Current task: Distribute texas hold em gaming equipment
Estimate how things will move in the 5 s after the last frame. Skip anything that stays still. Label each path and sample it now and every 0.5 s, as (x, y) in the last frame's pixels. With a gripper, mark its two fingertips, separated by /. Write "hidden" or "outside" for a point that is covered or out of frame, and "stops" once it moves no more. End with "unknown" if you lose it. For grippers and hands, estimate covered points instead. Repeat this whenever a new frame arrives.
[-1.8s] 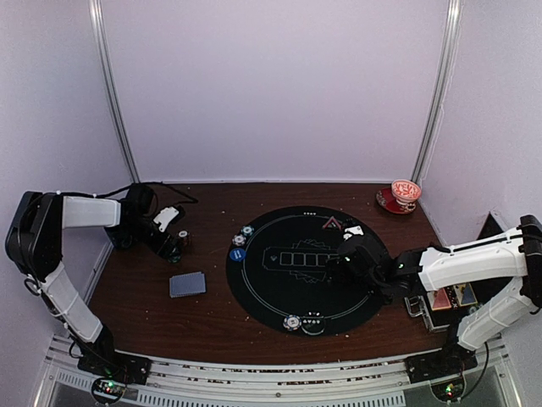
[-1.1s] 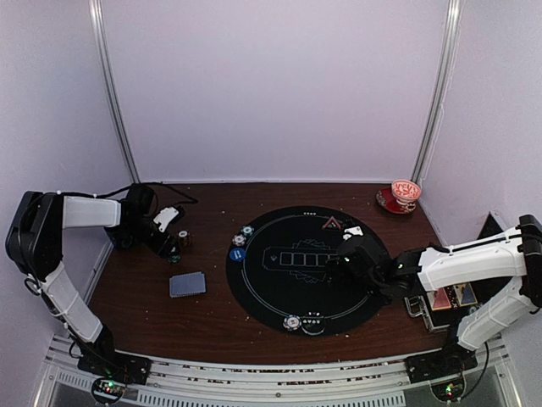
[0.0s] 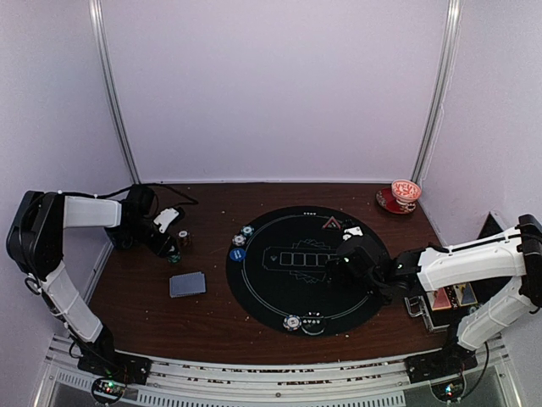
green poker chip: (172, 250) (171, 246) (169, 242) (208, 265) (247, 288) (267, 307) (275, 318) stops
left gripper: (169, 256)/(177, 248) (167, 252)/(176, 244) (165, 248)/(175, 240) (203, 271)/(212, 262) (241, 295)/(249, 283) (262, 314)/(269, 302) (272, 326)/(279, 313) (272, 326)/(279, 314) (253, 299)/(264, 288) (227, 263)/(244, 253) (181, 242)/(193, 232)
right gripper: (327, 281)/(328, 262) (327, 281)/(328, 262) (327, 281)/(328, 262) (336, 276)/(337, 256) (346, 270)/(346, 250) stops

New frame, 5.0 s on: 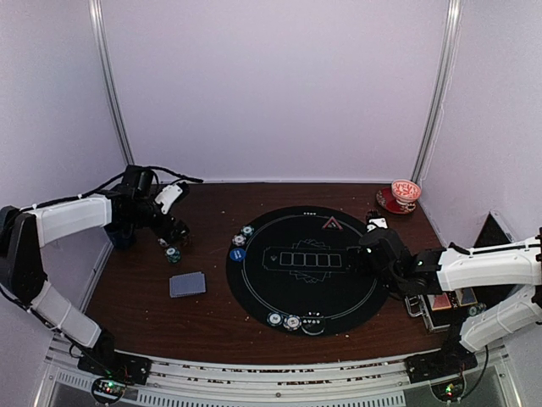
green poker chip: (173, 254) (173, 254) (173, 254) (173, 254) (173, 254) (172, 253) (171, 248) (186, 245) (266, 253) (331, 262) (356, 282)
left gripper: (177, 241)/(189, 231) (174, 251)/(185, 241) (172, 261)/(182, 252) (171, 263)/(181, 255) (171, 263)/(180, 255) (170, 261)/(179, 254) (167, 255)/(177, 247) (182, 251)/(192, 243) (261, 259)/(271, 249) (327, 269)/(335, 257) (352, 289)/(360, 277)
right gripper: (347, 270)/(347, 250) (347, 270)/(347, 250) (347, 270)/(347, 250) (347, 270)/(347, 250) (347, 270)/(347, 250) (347, 270)/(347, 250) (347, 270)/(347, 250) (352, 268)/(354, 248) (387, 250)/(397, 230) (405, 243)/(419, 223) (410, 242)/(424, 221)

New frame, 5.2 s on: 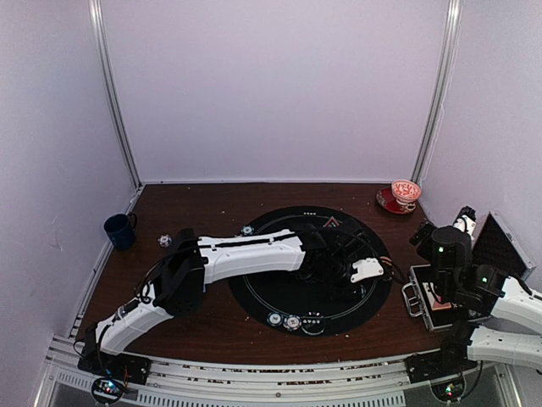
left gripper: (356, 298)/(362, 286) (352, 306)/(359, 293) (340, 296)/(353, 280) (291, 258)/(307, 246) (215, 242)/(230, 232) (194, 260)/(208, 250) (192, 254)/(208, 244) stops
right gripper: (411, 242)/(425, 220) (409, 243)/(424, 222) (401, 245)/(414, 223) (377, 257)/(383, 234) (346, 288)/(345, 264) (345, 305)/(342, 283) (347, 310)/(344, 289) (351, 309)/(348, 289) (351, 309)/(348, 294) (351, 309)/(349, 296) (361, 313)/(359, 299)

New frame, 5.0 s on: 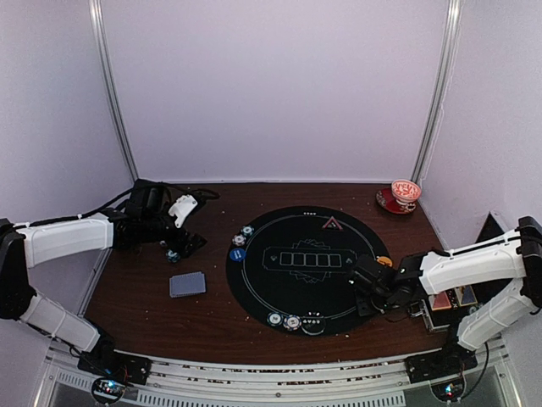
left gripper: (191, 252)/(207, 241) (191, 252)/(207, 241) (191, 252)/(207, 241) (191, 252)/(207, 241) (191, 252)/(207, 242) (190, 252)/(206, 241) (187, 249)/(203, 238) (182, 244)/(195, 233) (182, 242)/(195, 233) (181, 245)/(194, 237) (180, 245)/(192, 238)
right gripper: (361, 313)/(359, 299) (371, 305)/(369, 293) (377, 297)/(376, 284) (378, 295)/(377, 281) (377, 294)/(375, 278) (373, 288)/(371, 269) (359, 271)/(359, 248) (349, 260)/(349, 233) stops

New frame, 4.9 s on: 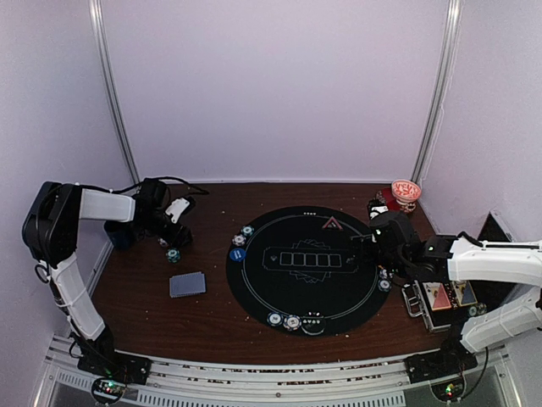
black and orange poker chip: hidden (184, 235) (184, 235) (182, 228) (194, 207) (237, 205) (263, 213) (261, 219) (258, 222) stops
left gripper: (180, 246)/(192, 238) (180, 243)/(188, 234) (180, 242)/(188, 234) (179, 235)/(188, 227) (191, 214)/(200, 206) (233, 212)/(242, 204) (258, 219)/(268, 212) (256, 226)/(267, 218) (254, 229)/(264, 221) stops

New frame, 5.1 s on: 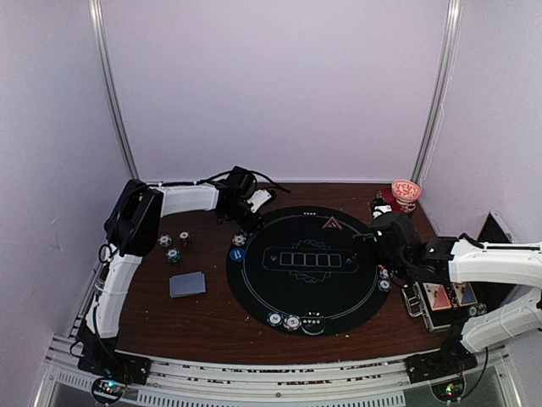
left gripper: (251, 231)/(264, 223) (250, 232)/(265, 223) (223, 225)/(237, 215) (198, 219)/(212, 210) (191, 230)/(204, 221) (184, 241)/(197, 233) (182, 244)/(194, 237) (182, 244)/(193, 237) (181, 243)/(191, 236) (180, 241)/(189, 234) (180, 239)/(190, 231)
right gripper: (353, 259)/(353, 236) (353, 259)/(353, 236) (352, 260)/(352, 237) (351, 261)/(351, 238) (348, 264)/(348, 241) (345, 268)/(345, 245) stops

